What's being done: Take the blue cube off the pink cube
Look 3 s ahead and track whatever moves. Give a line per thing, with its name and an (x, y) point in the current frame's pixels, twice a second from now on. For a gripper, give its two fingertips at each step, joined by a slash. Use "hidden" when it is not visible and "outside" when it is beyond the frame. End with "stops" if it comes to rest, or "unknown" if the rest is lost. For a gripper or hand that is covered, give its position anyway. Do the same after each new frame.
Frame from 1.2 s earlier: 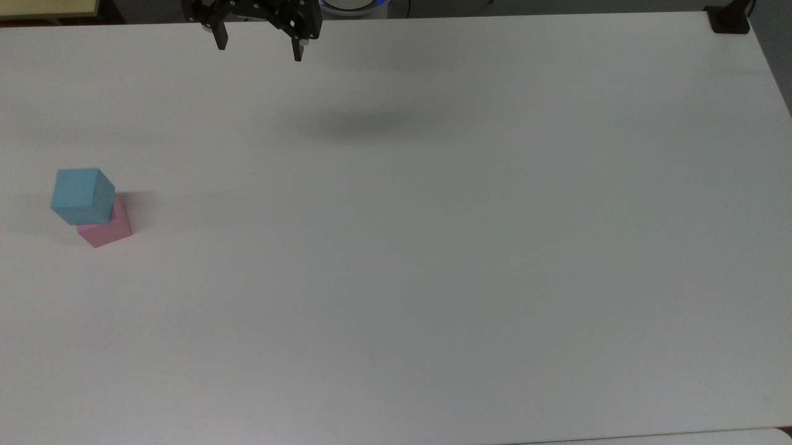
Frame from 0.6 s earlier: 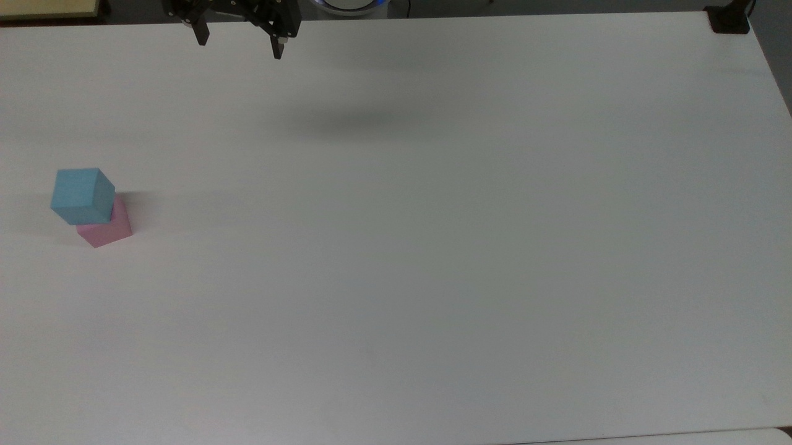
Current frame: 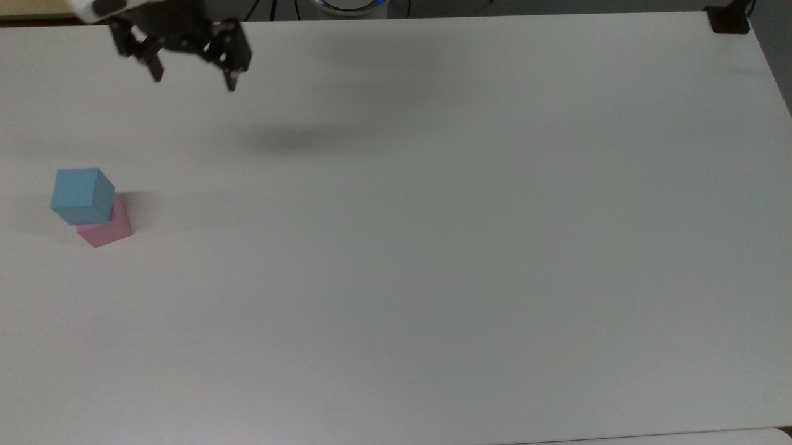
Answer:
blue cube: (83, 197) (83, 197) (83, 197) (83, 197) (92, 197) (211, 230) (230, 235)
gripper: (161, 76)/(229, 85) (66, 136)/(129, 142) (44, 169)/(106, 178) (52, 187)/(110, 194) (74, 193)/(113, 197) (193, 229)/(229, 229) (199, 233)/(254, 232)

